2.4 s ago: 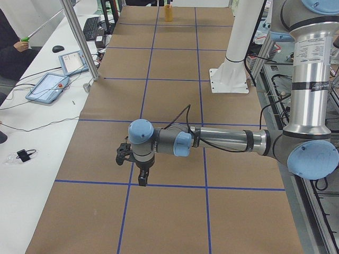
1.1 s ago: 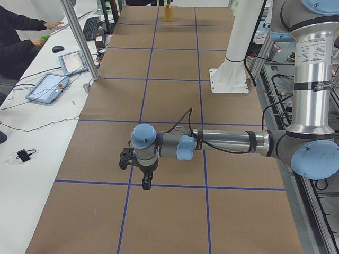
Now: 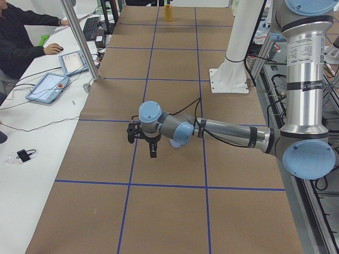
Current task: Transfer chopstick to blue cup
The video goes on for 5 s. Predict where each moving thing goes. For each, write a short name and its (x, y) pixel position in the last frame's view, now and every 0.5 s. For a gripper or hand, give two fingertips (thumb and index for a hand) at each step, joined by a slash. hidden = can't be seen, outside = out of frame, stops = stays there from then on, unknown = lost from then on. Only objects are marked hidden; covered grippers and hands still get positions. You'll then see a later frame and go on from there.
blue cup: (175, 140) (175, 140) (175, 140) (175, 140) (175, 140) (174, 135) (164, 106) (157, 81) (160, 71) (160, 71) (160, 74)
robot's left gripper: (153, 155)/(153, 138) (168, 144)/(167, 129) (175, 147)/(174, 132) (177, 148)/(176, 133) (177, 148)/(177, 135) (176, 141)/(176, 139) (172, 119)/(172, 118) (159, 82)/(159, 81) (163, 70)/(163, 70) (162, 74)/(162, 74) (163, 75)/(162, 74)

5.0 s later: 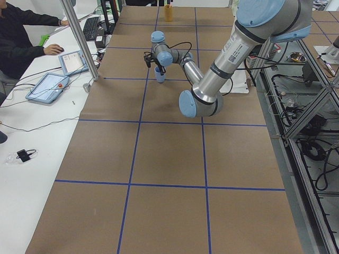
hand on the right: (67, 25)/(73, 23) (67, 25)/(73, 23) (67, 25)/(73, 23) (67, 25)/(73, 23) (67, 25)/(73, 23) (67, 25)/(73, 23) (67, 25)/(73, 23) (67, 24)/(72, 22) (67, 24)/(72, 22) (60, 22)/(65, 20) (27, 14)/(29, 10)
robot's left gripper: (163, 75)/(162, 74) (164, 72)/(162, 65) (165, 65)/(161, 55) (164, 68)/(160, 58) (161, 69)/(158, 59) (153, 84)/(153, 73) (151, 99)/(152, 88) stops
robot's right gripper: (173, 2)/outside (172, 2)/outside outside outside outside outside outside outside outside stops

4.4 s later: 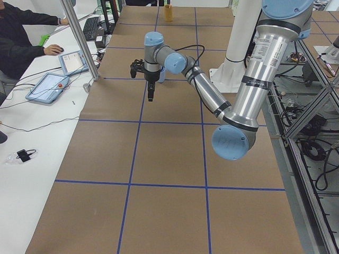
hand on the right: (67, 24)/(71, 22) (33, 16)/(36, 12) (1, 8)/(0, 3) (23, 29)/(24, 27) (38, 44)/(41, 43) outside outside outside outside outside outside
robot's right gripper: outside outside outside outside (174, 0)/outside outside outside outside outside outside outside

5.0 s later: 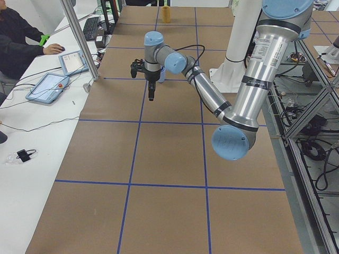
pink chopstick: hidden (149, 10) (152, 17) (157, 30) (163, 42) (166, 51) (166, 57) (166, 62) stops
robot's left gripper: (151, 101)/(152, 89) (151, 102)/(152, 90) (148, 104)/(149, 93) (145, 109)/(146, 97) (143, 110)/(144, 99) (142, 111)/(144, 99) (140, 112)/(142, 100) (139, 114)/(141, 102) (139, 114)/(140, 102) (137, 114)/(139, 102) (136, 117)/(138, 104)
robot's right gripper: outside outside (158, 10)/(158, 9) (165, 27)/(165, 27) (169, 37)/(169, 37) (171, 43)/(171, 43) (173, 48)/(173, 48) (172, 54)/(171, 53) (171, 54)/(169, 50) (163, 37)/(162, 32) (158, 19)/(157, 14)

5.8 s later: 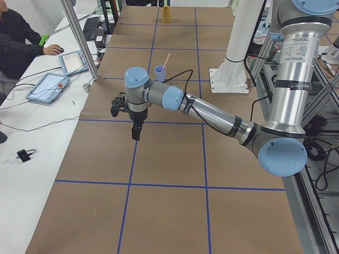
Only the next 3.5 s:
robot's left gripper: (137, 140)/(141, 125) (137, 165)/(143, 148) (138, 185)/(143, 167) (135, 181)/(138, 162) (135, 177)/(138, 158) stops
robot's right gripper: (163, 8)/(164, 2) (169, 2)/outside (172, 1)/outside stops

